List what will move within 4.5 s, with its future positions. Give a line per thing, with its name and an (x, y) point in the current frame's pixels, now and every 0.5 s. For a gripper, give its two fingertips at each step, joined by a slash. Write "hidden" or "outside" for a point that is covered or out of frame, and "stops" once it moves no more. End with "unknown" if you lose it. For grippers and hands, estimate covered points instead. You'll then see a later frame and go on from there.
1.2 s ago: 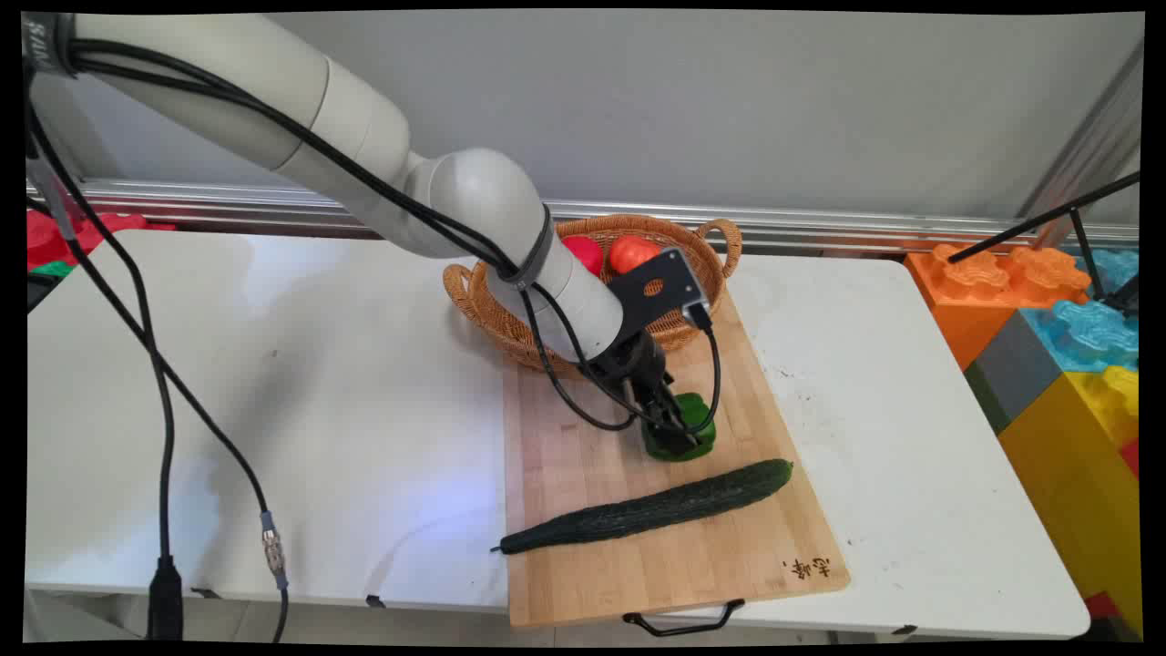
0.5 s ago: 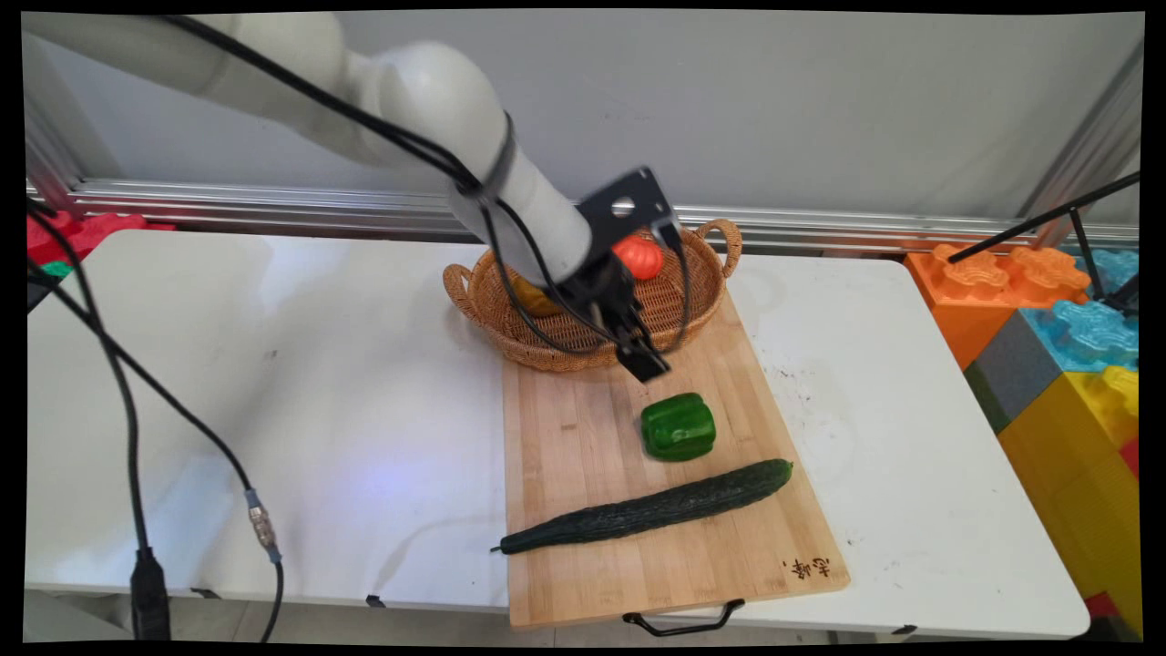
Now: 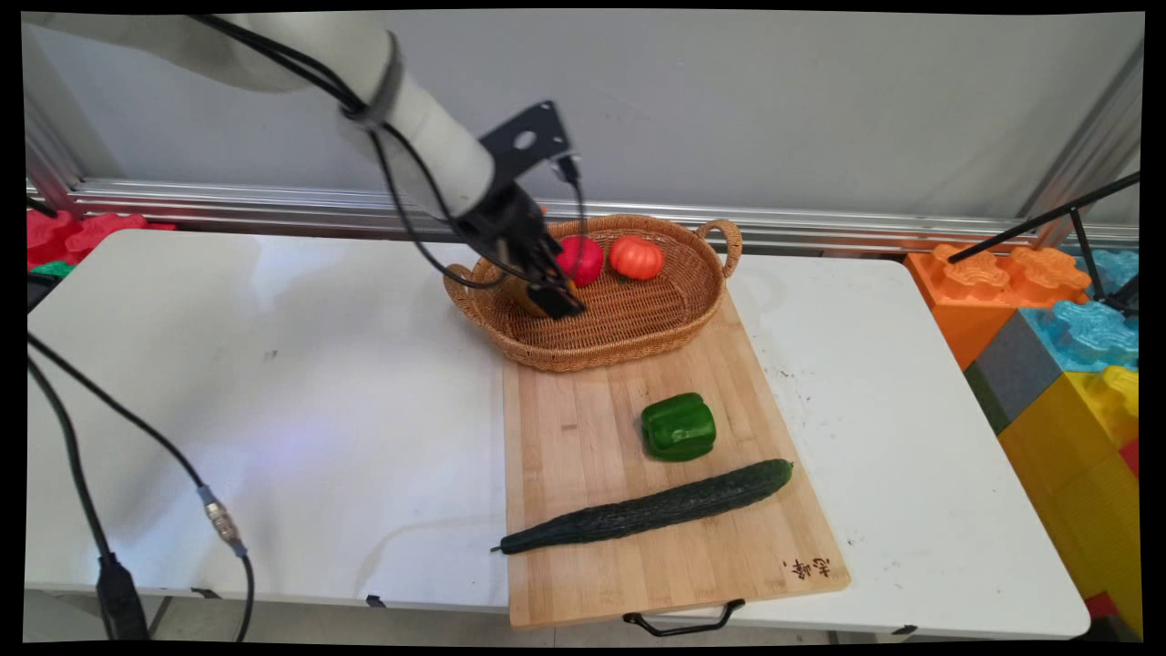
yellow-brown potato: (543, 293) (543, 293) (543, 293) (544, 293) (545, 293) (560, 281) (580, 265) (600, 254) (603, 323) (572, 399)
black robot gripper: (568, 315)/(567, 284) (531, 318)/(535, 281) (512, 319)/(519, 279) (523, 319)/(528, 280) (533, 319)/(537, 280) (552, 307)/(554, 270) (574, 290)/(574, 256) (594, 280)/(592, 247) (594, 346)/(592, 312) (556, 427)/(560, 385)

